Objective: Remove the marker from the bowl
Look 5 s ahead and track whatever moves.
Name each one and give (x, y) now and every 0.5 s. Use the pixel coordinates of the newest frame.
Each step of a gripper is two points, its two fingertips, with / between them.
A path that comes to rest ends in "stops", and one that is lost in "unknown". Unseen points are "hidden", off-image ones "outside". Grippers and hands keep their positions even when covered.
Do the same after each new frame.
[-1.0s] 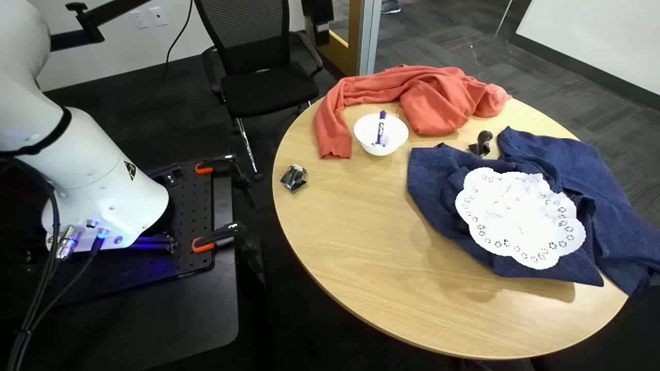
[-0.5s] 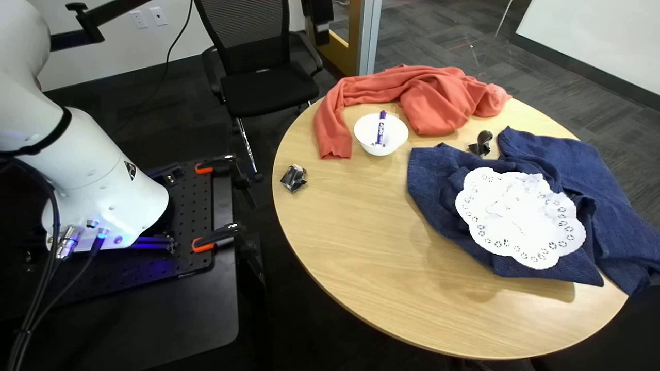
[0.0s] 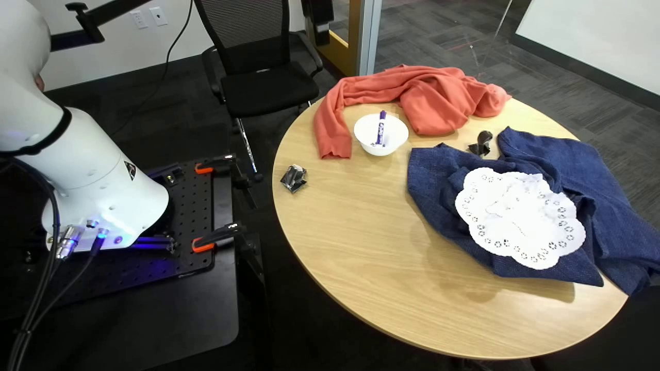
gripper: (326, 43)/(312, 15) (326, 43)/(312, 15) (347, 49)/(324, 28) (367, 63)/(337, 47) (369, 70)/(338, 55) (381, 70)/(348, 57) (389, 80)/(354, 73) (389, 98)/(355, 92) (386, 103)/(352, 96) (390, 112)/(359, 107) (392, 120)/(366, 117)

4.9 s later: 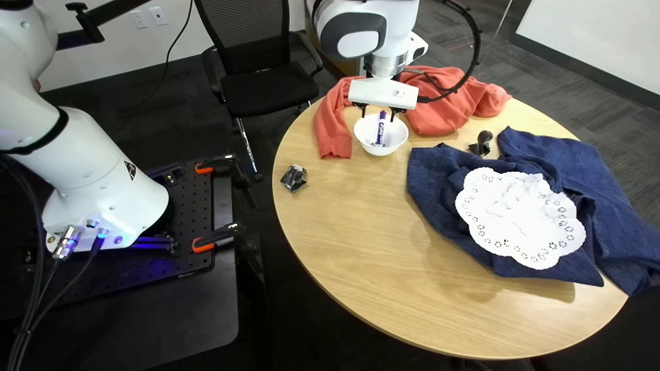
purple and white marker: (381, 128) (381, 128) (381, 128) (381, 128) (382, 128) (382, 113) (379, 101) (369, 116) (352, 133) (340, 140) (341, 154)
gripper: (391, 119)/(365, 116) (393, 125)/(368, 122) (394, 130)/(369, 128) (389, 134)/(373, 132) (385, 133)/(379, 132) (388, 115)/(381, 114) (386, 100)/(379, 98) (375, 117)/(370, 113) (353, 143)/(351, 137) (336, 145)/(337, 139) (339, 159)/(340, 153)

